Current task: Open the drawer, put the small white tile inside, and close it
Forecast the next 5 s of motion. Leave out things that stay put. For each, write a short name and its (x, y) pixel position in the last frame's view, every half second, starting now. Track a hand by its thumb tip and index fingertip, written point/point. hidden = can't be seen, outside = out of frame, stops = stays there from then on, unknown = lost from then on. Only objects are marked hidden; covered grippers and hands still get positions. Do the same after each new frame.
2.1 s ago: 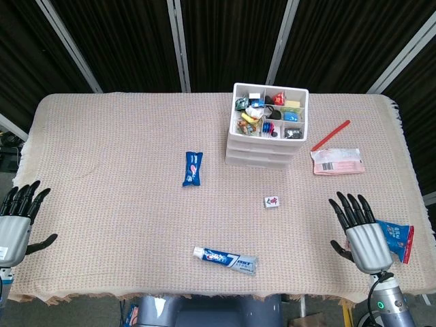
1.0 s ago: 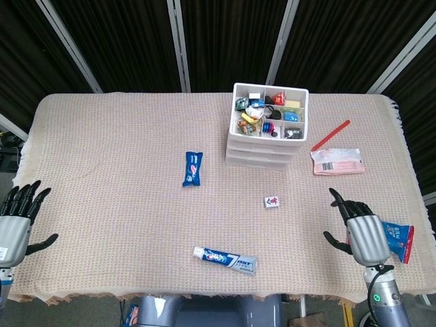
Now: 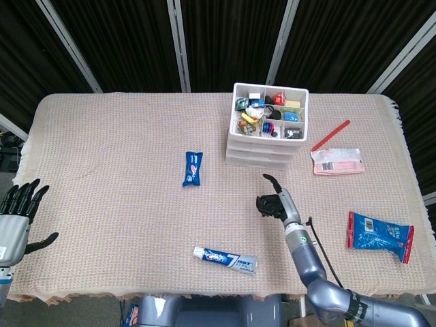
clear plastic drawer: (260, 151) (260, 151) (260, 151) (260, 151) (259, 150) (258, 150) (255, 151) (252, 156) stops
right robot hand: (258, 198)/(264, 175) (249, 188)/(255, 169) (244, 180)/(248, 166) (247, 171)/(250, 159) (248, 166)/(248, 157) (247, 163)/(246, 157) (245, 168)/(243, 161) (242, 180)/(239, 173) (240, 190)/(239, 179) (257, 185)/(257, 168) (267, 180)/(268, 165)

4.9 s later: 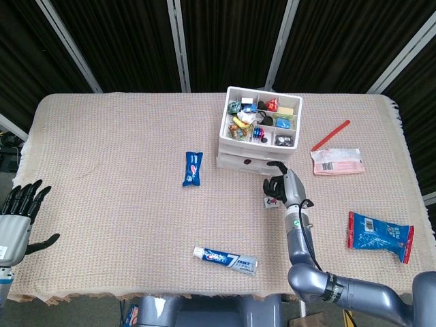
clear plastic drawer: (251, 157) (251, 159) (249, 167) (248, 172) stops
right robot hand: (266, 180)/(267, 163) (270, 181)/(270, 170) (271, 187)/(270, 179) (264, 196)/(268, 176) (262, 206)/(275, 176) (268, 229)/(273, 200) (270, 231)/(274, 205) (271, 230)/(275, 203) (268, 228)/(275, 199) (266, 224)/(271, 196) (267, 221)/(270, 197)

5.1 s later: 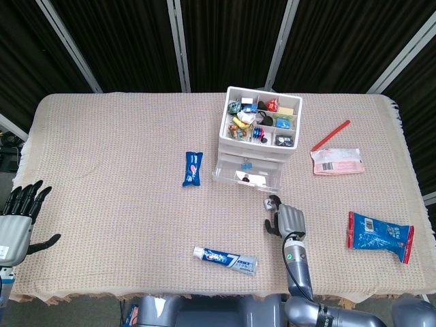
small white tile: (271, 204) (273, 207) (276, 209) (278, 210) (278, 211) (278, 212) (278, 214) (274, 197) (268, 178) (269, 176) (264, 181)
right robot hand: (267, 220)/(270, 197) (270, 218)/(272, 200) (273, 218)/(275, 202) (275, 218)/(278, 203) (276, 217)/(279, 203) (276, 218)/(278, 204) (276, 221)/(277, 206) (272, 204)/(273, 188) (266, 185)/(268, 170) (266, 182)/(271, 166) (264, 189)/(271, 162)

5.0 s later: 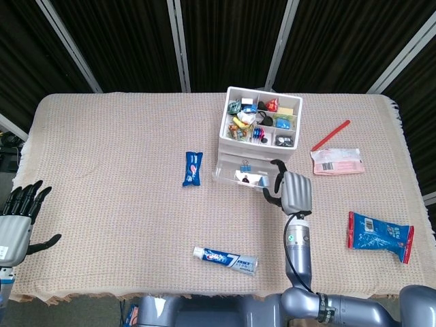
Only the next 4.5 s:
small white tile: (264, 181) (264, 181) (264, 181) (264, 181) (264, 181) (266, 174) (269, 165) hidden hidden hidden
clear plastic drawer: (248, 172) (248, 172) (248, 172) (248, 172) (248, 172) (250, 167) (252, 159) (254, 155) stops
left robot hand: (61, 235)/(52, 187) (57, 232)/(46, 185) (54, 230)/(39, 183) (53, 229)/(38, 183) (54, 229)/(39, 183) (55, 230)/(40, 183) (55, 230)/(40, 183) (55, 230)/(40, 184) stops
right robot hand: (264, 189)/(271, 162) (262, 204)/(257, 188) (259, 210)/(248, 199) (252, 210)/(237, 197) (254, 205)/(237, 190) (261, 198)/(245, 180) (267, 190)/(253, 172) (272, 188)/(260, 169) (278, 189)/(267, 171) (301, 199)/(291, 180)

